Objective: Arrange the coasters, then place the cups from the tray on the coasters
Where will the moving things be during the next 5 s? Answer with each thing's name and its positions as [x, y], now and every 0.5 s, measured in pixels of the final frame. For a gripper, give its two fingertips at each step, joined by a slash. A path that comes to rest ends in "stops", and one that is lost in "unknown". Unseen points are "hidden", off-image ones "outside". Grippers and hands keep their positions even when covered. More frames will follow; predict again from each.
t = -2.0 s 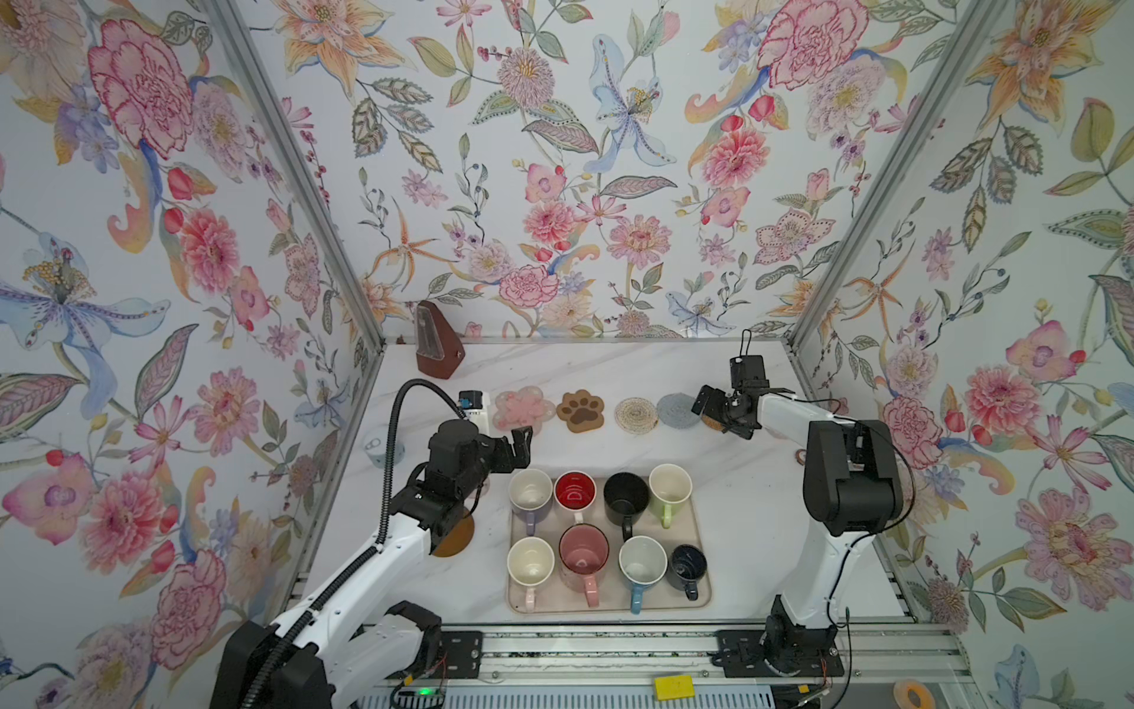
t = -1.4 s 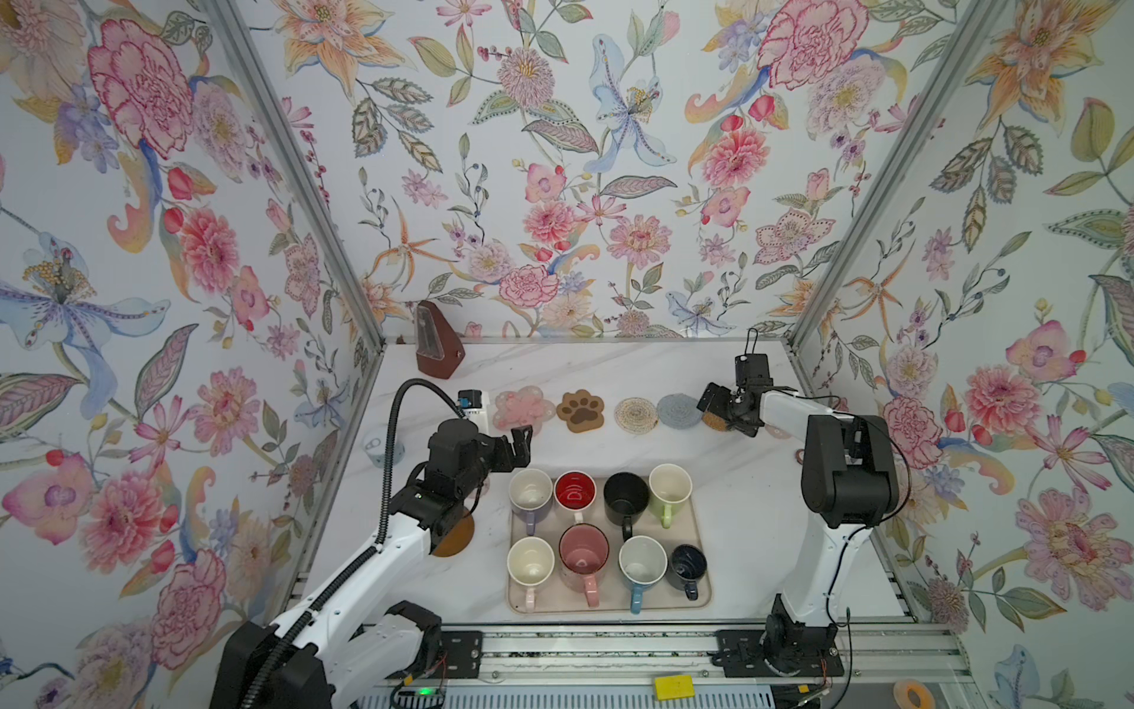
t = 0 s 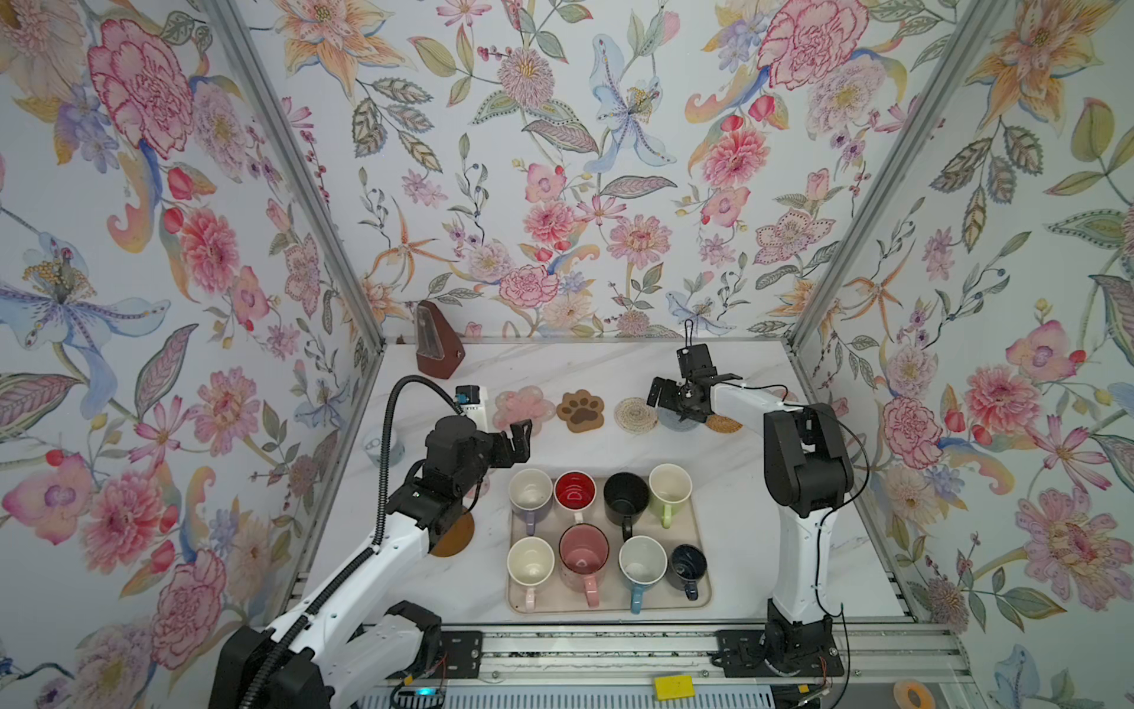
left gripper: [530, 422]/[526, 461] [529, 422]/[526, 461] [528, 422]/[526, 461] [528, 422]/[526, 461] [526, 420]/[524, 459] [526, 420]/[524, 459] [533, 411]/[531, 448] [540, 402]/[538, 437] [553, 392]/[552, 424] [577, 379]/[577, 407] [589, 376]/[589, 403]
right gripper: [654, 379]/[647, 406] [645, 381]/[637, 407] [649, 379]/[642, 406] [643, 379]/[634, 406] [617, 370]/[610, 397] [601, 385]/[595, 409] [615, 368]/[608, 393] [629, 351]/[621, 377] [657, 353]/[647, 379] [705, 383]/[692, 410] [728, 401]/[715, 428]

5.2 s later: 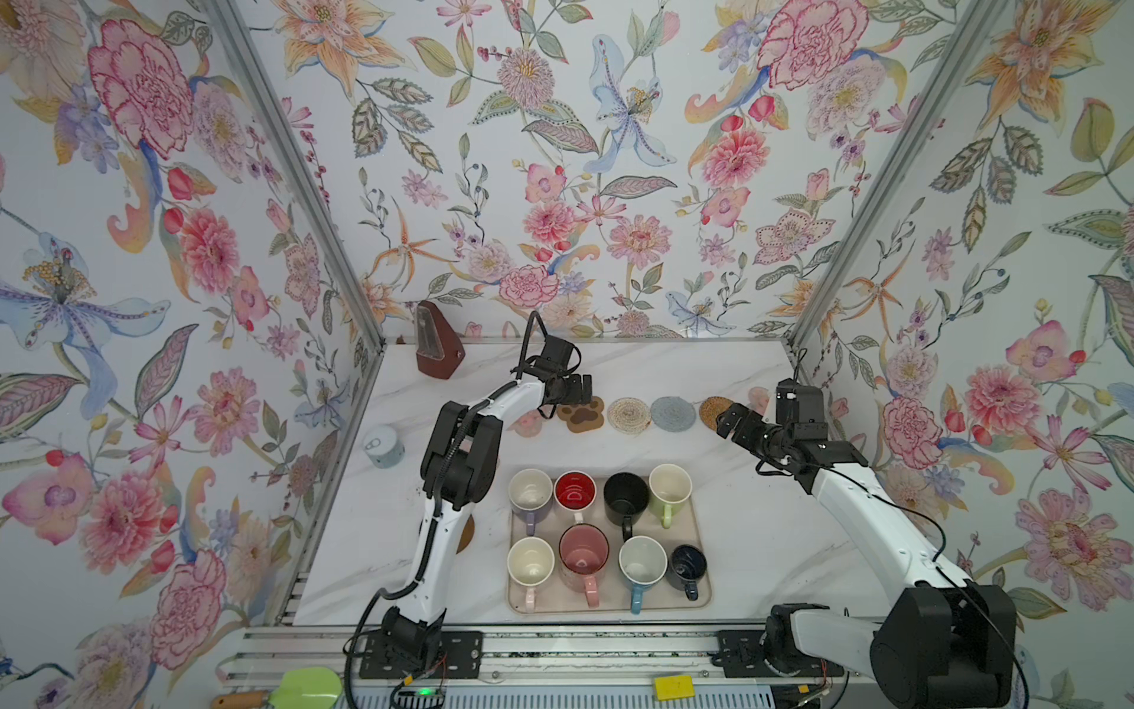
left gripper: [590, 378]/[590, 404] [592, 378]/[591, 404] [597, 376]/[596, 404] [602, 379]/[600, 405] [604, 381]/[602, 408] [600, 372]/[601, 400] [552, 370]/[556, 398] [520, 377]/[524, 404] stops

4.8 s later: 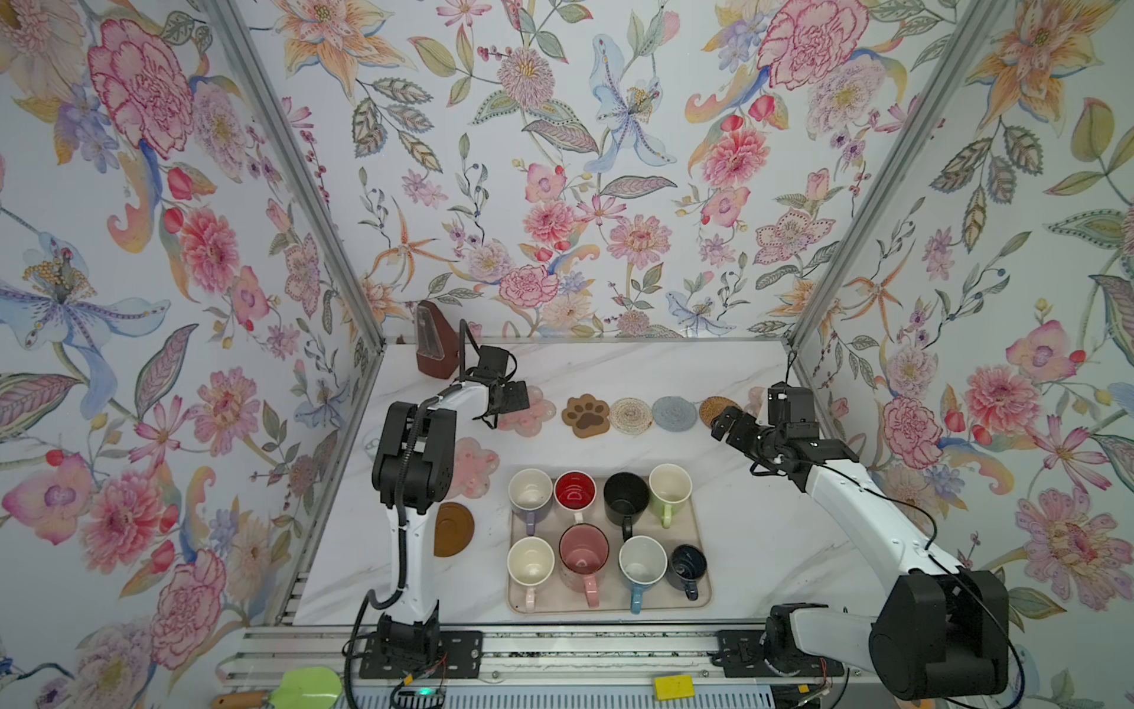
left gripper: [524, 383]/[528, 409] [528, 381]/[533, 408] [540, 385]/[544, 411] [522, 367]/[528, 396] [487, 434]/[499, 456] [487, 452]/[499, 471] [493, 454]/[506, 471] [495, 452]/[507, 470] [491, 448]/[504, 465] [485, 440]/[498, 457] [489, 446]/[502, 465]

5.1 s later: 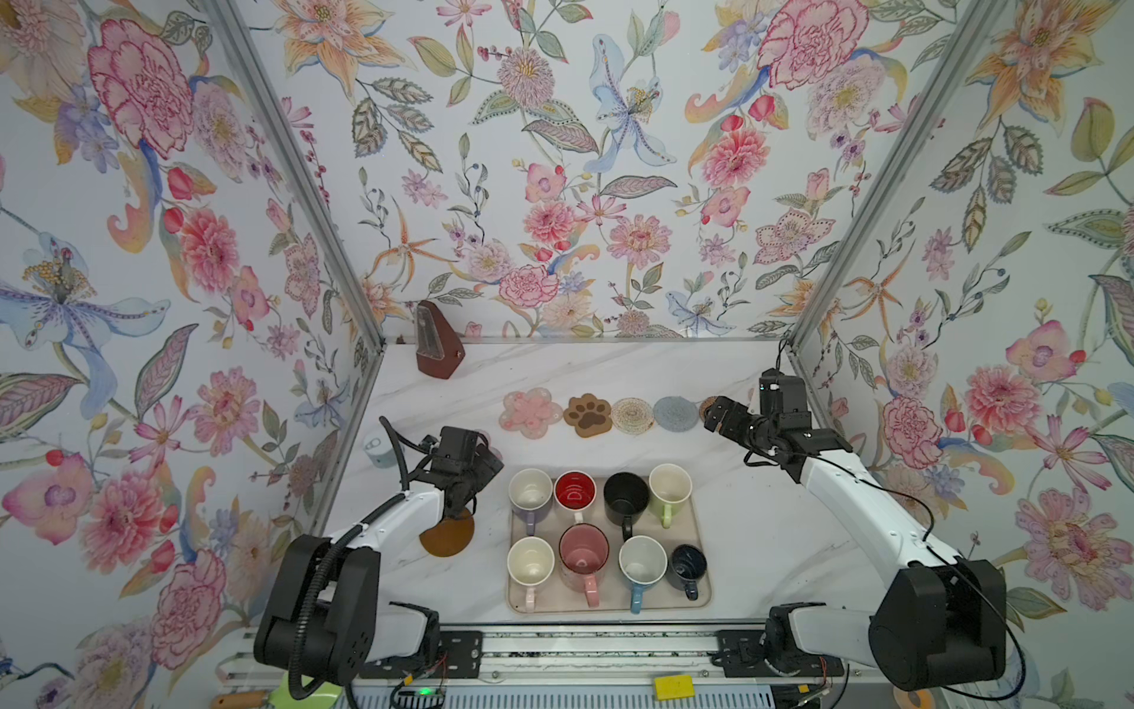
pink flower-shaped coaster: [468, 461] [470, 458] [473, 452] [468, 438] [468, 425] stops
left gripper: [491, 448]/[503, 468] [495, 445]/[508, 462] [500, 436]/[512, 452] [489, 422]/[501, 438] [482, 411]/[494, 429] [473, 402]/[486, 422] [471, 397]/[484, 416] [470, 392]/[484, 411] [458, 425]/[474, 448] [460, 470]/[476, 493] [467, 464]/[482, 485]

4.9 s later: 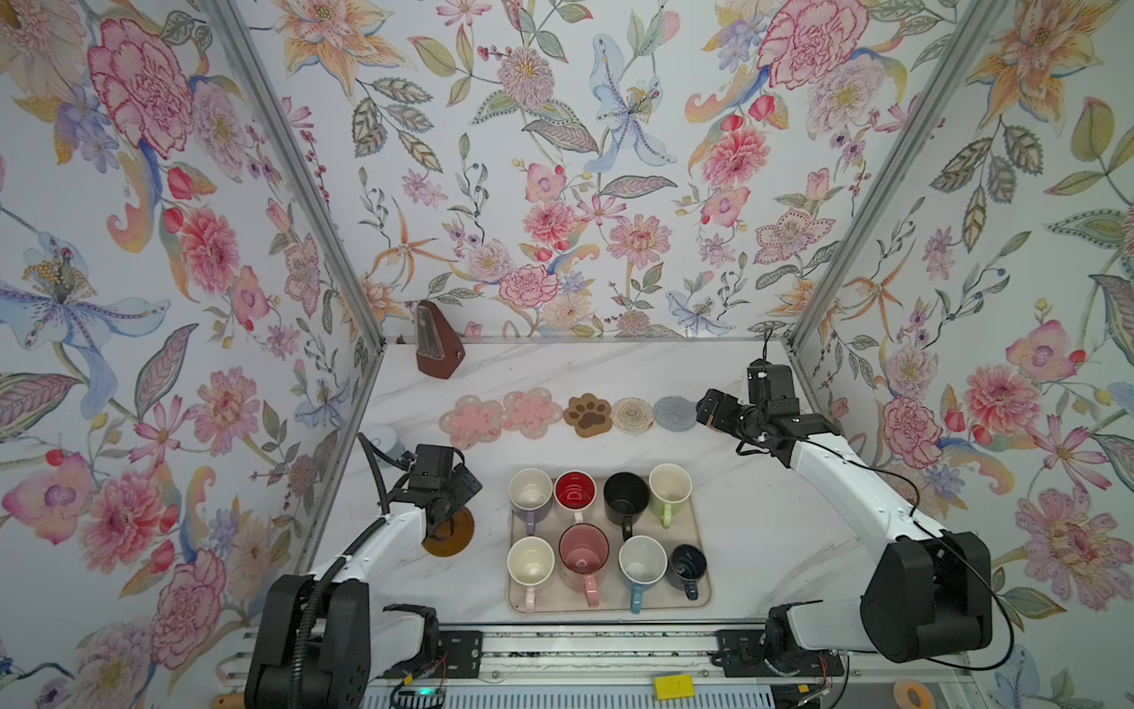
dark brown round coaster: [446, 528] [443, 521] [443, 500] [439, 477] [432, 463] [428, 454] [427, 452] [427, 452] [427, 452] [423, 447] [418, 436]
left gripper: [466, 466]/[482, 487] [470, 457]/[484, 477] [473, 440]/[485, 456] [468, 419]/[481, 436] [457, 406]/[469, 424] [447, 399]/[459, 416] [444, 396]/[457, 414] [447, 394]/[461, 413] [452, 395]/[466, 413] [452, 388]/[464, 406] [446, 379]/[459, 395]
right gripper: [709, 390]/[695, 418] [709, 390]/[695, 418] [712, 388]/[698, 417] [720, 386]/[706, 415] [726, 386]/[712, 415] [729, 385]/[715, 415] stops

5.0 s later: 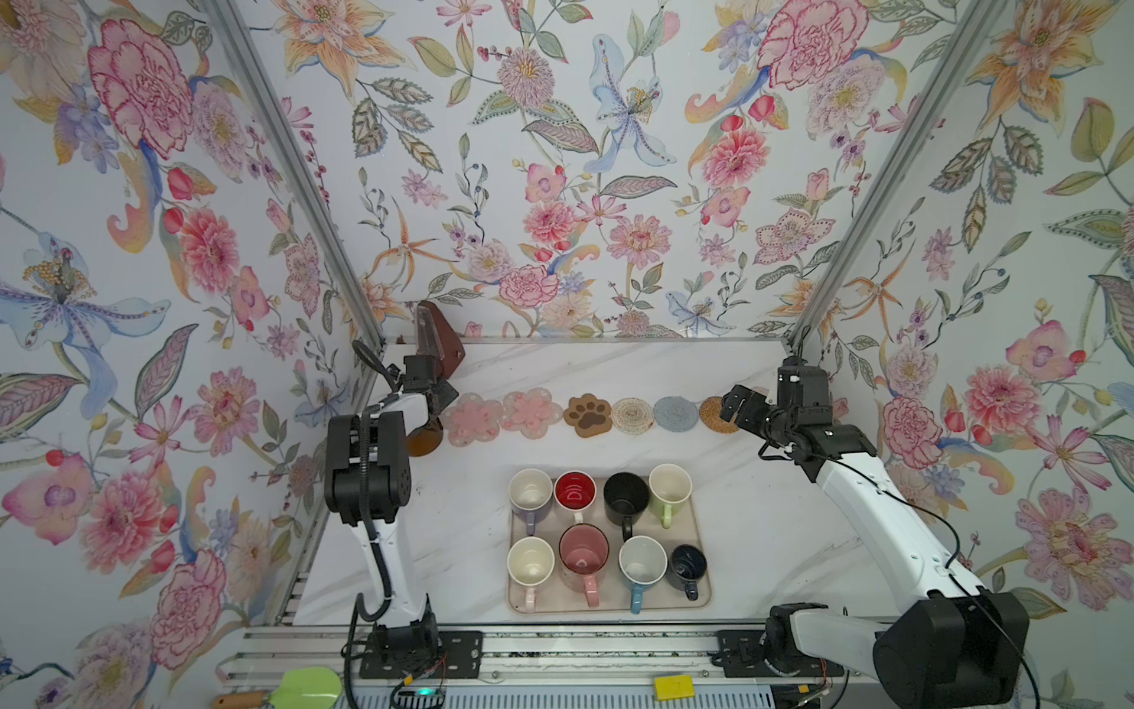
small dark blue cup: [687, 565] [687, 565] [687, 565] [687, 565] [687, 565] [687, 565] [687, 565] [687, 565] [688, 561] [701, 538] [744, 474]
left gripper: [446, 379]/[459, 395] [445, 375]/[458, 390] [446, 361]/[459, 377] [453, 371]/[466, 395] [457, 409]/[472, 441] [453, 403]/[469, 437] stops
right gripper: [735, 386]/[721, 417] [736, 388]/[722, 418] [741, 390]/[726, 420] [737, 407]/[724, 438] [717, 463]/[707, 494] [696, 544]/[694, 571] [687, 576]/[692, 601] [683, 584]/[694, 603] [682, 582]/[692, 596] [699, 558]/[708, 571] [745, 492]/[756, 503]

